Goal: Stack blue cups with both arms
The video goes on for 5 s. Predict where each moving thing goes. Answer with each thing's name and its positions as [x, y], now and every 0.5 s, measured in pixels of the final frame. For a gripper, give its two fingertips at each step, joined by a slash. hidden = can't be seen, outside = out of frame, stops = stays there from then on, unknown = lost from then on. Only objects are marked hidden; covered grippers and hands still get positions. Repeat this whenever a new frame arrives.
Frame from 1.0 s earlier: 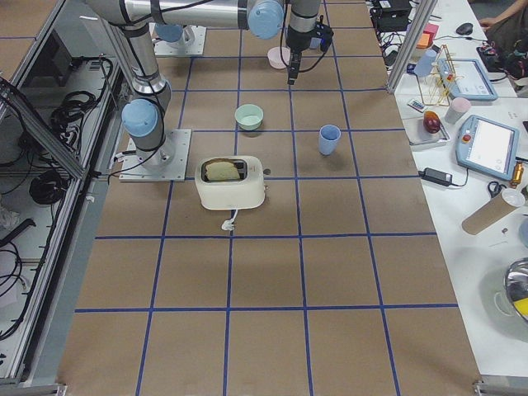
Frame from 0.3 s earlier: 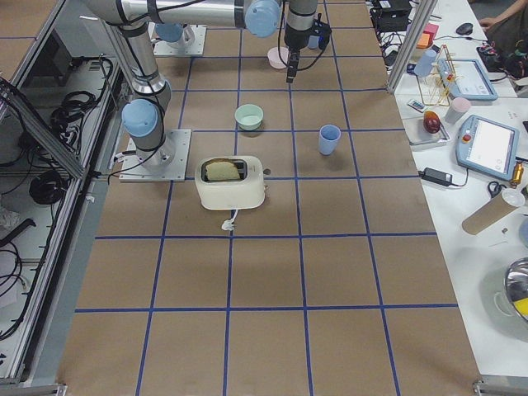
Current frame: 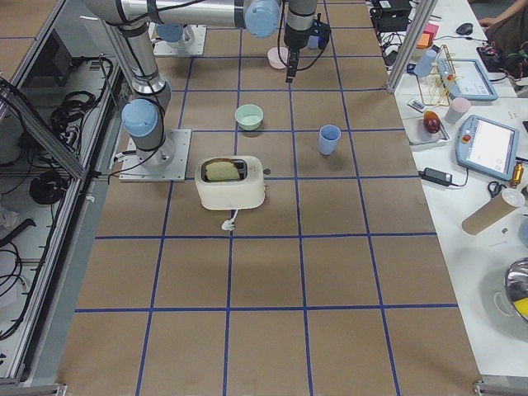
blue cup: [329, 139] [329, 139] [329, 139] [329, 139] [329, 139] [329, 139] [329, 139] [329, 139] [328, 136] [327, 128] [325, 120]
left gripper: [289, 82]/[289, 76] [289, 84]/[289, 77] [290, 86]/[290, 80] [292, 90]/[292, 83] [310, 104]/[310, 97] [325, 123]/[324, 115] [334, 149]/[333, 141] [330, 153]/[329, 143] [327, 148]/[327, 139] [327, 136]/[327, 129] [327, 125]/[327, 119]
right gripper: outside [317, 25]/[317, 20] [316, 32]/[316, 27] [315, 39]/[315, 35] [314, 34]/[314, 30] [311, 42]/[311, 38] [307, 72]/[307, 68] [308, 31]/[308, 27] [309, 6]/[309, 1] outside outside

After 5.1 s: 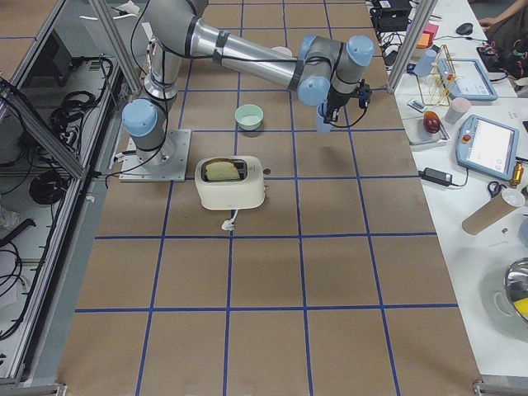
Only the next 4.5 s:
blue cup: [325, 119] [316, 95] [308, 71] [303, 57] [303, 56] [304, 61] [306, 67] [307, 72] stops
left gripper: [327, 123]/[327, 118] [317, 98]/[317, 93] [308, 73]/[308, 69] [302, 58]/[302, 54] [303, 58]/[303, 54] [307, 61]/[307, 56] [311, 64]/[311, 59] [315, 68]/[314, 61] [310, 73]/[309, 67] [306, 77]/[305, 70]

